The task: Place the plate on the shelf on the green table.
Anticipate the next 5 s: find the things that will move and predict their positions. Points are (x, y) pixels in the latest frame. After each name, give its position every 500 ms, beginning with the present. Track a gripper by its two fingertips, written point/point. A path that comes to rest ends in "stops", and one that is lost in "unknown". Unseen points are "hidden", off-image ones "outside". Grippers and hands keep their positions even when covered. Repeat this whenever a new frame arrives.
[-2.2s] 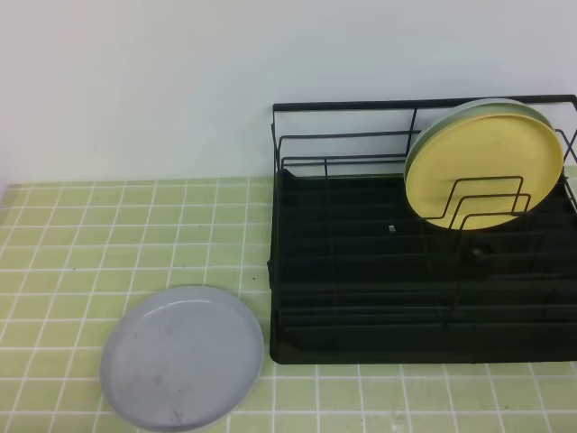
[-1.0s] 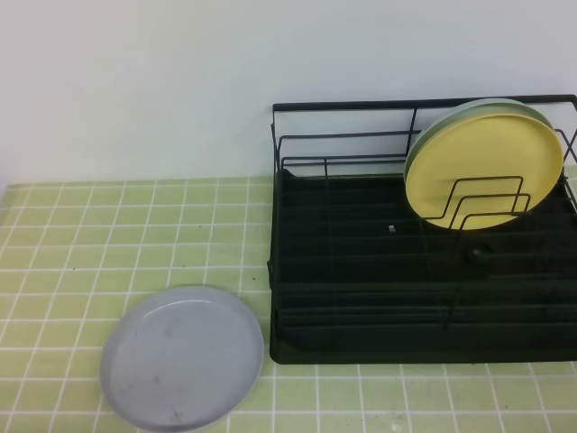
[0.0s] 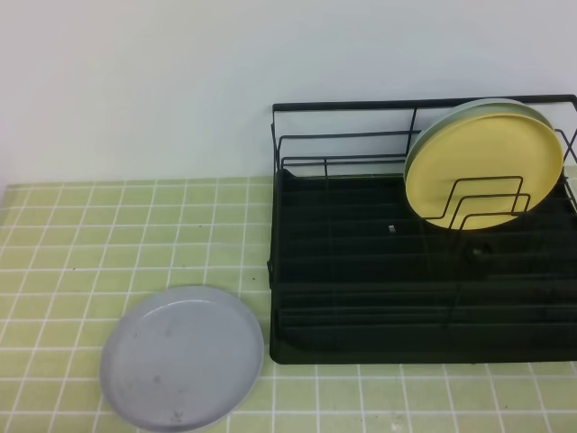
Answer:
left gripper: outside outside outside outside outside outside (111, 303)/(102, 307) (123, 295)/(119, 319) (128, 302)/(124, 333) (132, 313)/(124, 345) (133, 311)/(121, 344)

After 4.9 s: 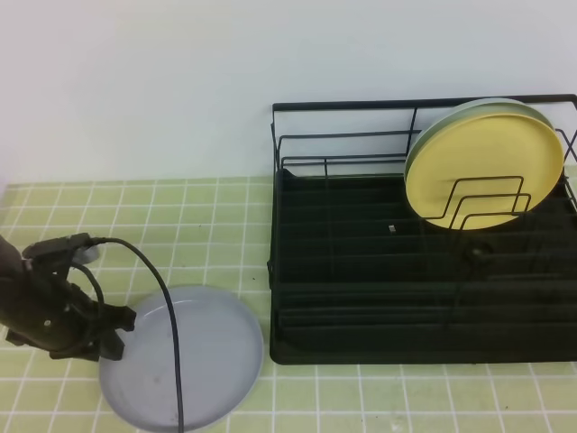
grey plate: (182, 358) (185, 335) (297, 278) (409, 222) (499, 175) (530, 124) (567, 75) (546, 105) (518, 107) (504, 128) (501, 161)
left gripper: (134, 318)/(121, 352) (129, 283)/(122, 310) (212, 220)/(204, 236) (296, 157)/(286, 161) (368, 104)/(349, 97) (402, 91)/(350, 71) (367, 76)/(323, 51) (239, 95)/(228, 82) (143, 169)/(132, 161) (133, 173)/(122, 164) (135, 185)/(124, 176)
right gripper: outside outside outside outside outside outside outside outside (567, 50)/(572, 36) (545, 72)/(549, 59) (531, 107)/(534, 94)

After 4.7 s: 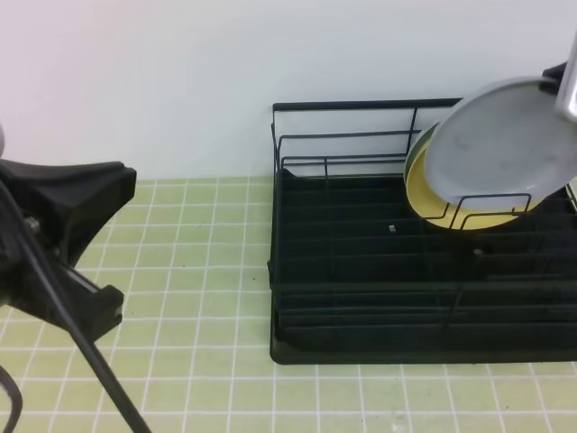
grey plate: (505, 144) (498, 172) (500, 178) (501, 180) (499, 178) (496, 180) (491, 180) (487, 180) (485, 185) (492, 191) (495, 183)
left gripper: (135, 181)/(124, 172) (135, 188)/(124, 179) (120, 175)/(108, 166) (109, 170)/(96, 160) (110, 182)/(98, 172) (117, 197)/(104, 187) (117, 202)/(105, 192) (118, 207)/(106, 197) (118, 207)/(105, 197) (34, 205)/(26, 192) outside
right gripper: (540, 87)/(544, 73) (525, 120)/(528, 107) (516, 136)/(526, 105) (507, 142)/(525, 97) (499, 141)/(522, 92) (493, 145)/(517, 94) (492, 141)/(516, 88) (490, 137)/(516, 83) (503, 162)/(527, 109) (506, 168)/(530, 114) (506, 128)/(539, 76)

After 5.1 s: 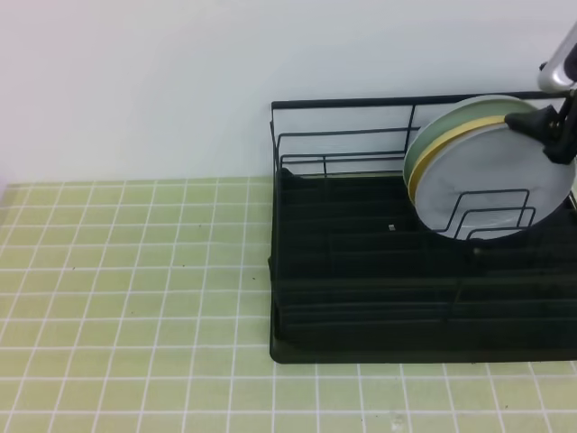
grey plate: (495, 181) (499, 196) (498, 194) (495, 184) (490, 179) (487, 179) stops
right gripper: (506, 119)/(541, 68) (499, 95)/(538, 46) (505, 151)/(532, 99) (509, 136)/(535, 97) (496, 131)/(528, 83) (497, 134)/(528, 85) (501, 137)/(532, 91) (505, 141)/(535, 96) (514, 159)/(541, 109) (540, 159)/(569, 120) outside

